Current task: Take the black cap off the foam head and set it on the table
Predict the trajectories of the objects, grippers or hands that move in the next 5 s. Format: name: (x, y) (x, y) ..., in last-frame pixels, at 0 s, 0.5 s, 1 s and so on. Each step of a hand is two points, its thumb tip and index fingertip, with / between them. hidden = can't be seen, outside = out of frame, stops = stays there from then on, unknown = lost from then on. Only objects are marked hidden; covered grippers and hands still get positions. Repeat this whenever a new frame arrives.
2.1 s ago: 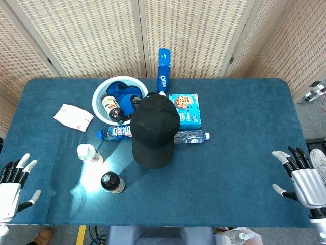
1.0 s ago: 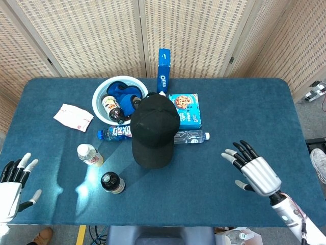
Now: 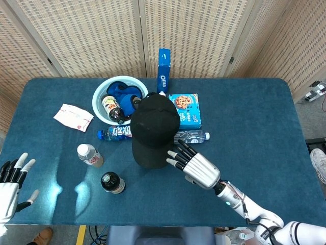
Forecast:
black cap: (154, 131) (154, 131) (155, 130) (156, 130) (156, 130) (156, 130) (156, 127) (155, 122) (153, 116) (147, 109) (130, 104)
right robot hand: (185, 177)/(167, 160) (172, 176)/(153, 161) (163, 169)/(147, 160) (161, 169)/(147, 160) (160, 167)/(148, 161) (160, 166)/(149, 159) (157, 161)/(148, 154) (153, 152)/(144, 143) (148, 139)/(139, 130) (142, 123)/(135, 114) (139, 107)/(133, 95)

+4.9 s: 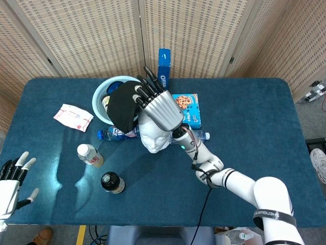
black cap: (131, 106) (123, 97) (139, 75) (174, 68) (189, 88) (195, 96) (196, 103) (203, 118) (205, 125) (207, 130) (209, 132)
right robot hand: (140, 108)/(133, 97) (136, 101)/(129, 88) (159, 82)/(153, 67) (193, 75)/(190, 62) (206, 90)/(203, 80) (210, 96)/(208, 87) (210, 106)/(208, 98) (217, 129)/(214, 121) (219, 144)/(216, 136) (221, 156)/(217, 139) (232, 162)/(225, 134)

